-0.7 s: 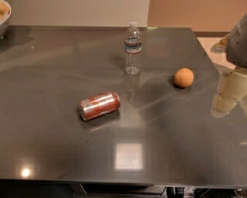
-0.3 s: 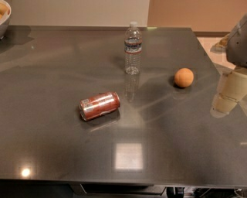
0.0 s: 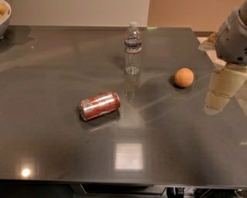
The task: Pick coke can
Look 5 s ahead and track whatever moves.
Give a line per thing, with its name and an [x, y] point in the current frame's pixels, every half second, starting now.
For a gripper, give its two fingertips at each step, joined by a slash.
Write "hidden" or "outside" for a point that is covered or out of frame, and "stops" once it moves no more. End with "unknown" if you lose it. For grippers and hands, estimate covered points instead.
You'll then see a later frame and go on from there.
red coke can: [100, 106] [100, 106] [100, 106] [100, 106] [100, 106] [100, 106] [100, 106] [100, 107] [101, 106] [101, 102] [99, 93]
robot gripper: [210, 112]/[200, 48] [185, 111]/[168, 50] [163, 114]/[141, 56] [144, 120]/[118, 65] [129, 123]/[100, 74] [122, 124]/[94, 80] [116, 122]/[93, 88] [110, 118]/[94, 96] [109, 115]/[96, 98] [111, 110]/[96, 93] [110, 100]/[94, 82]

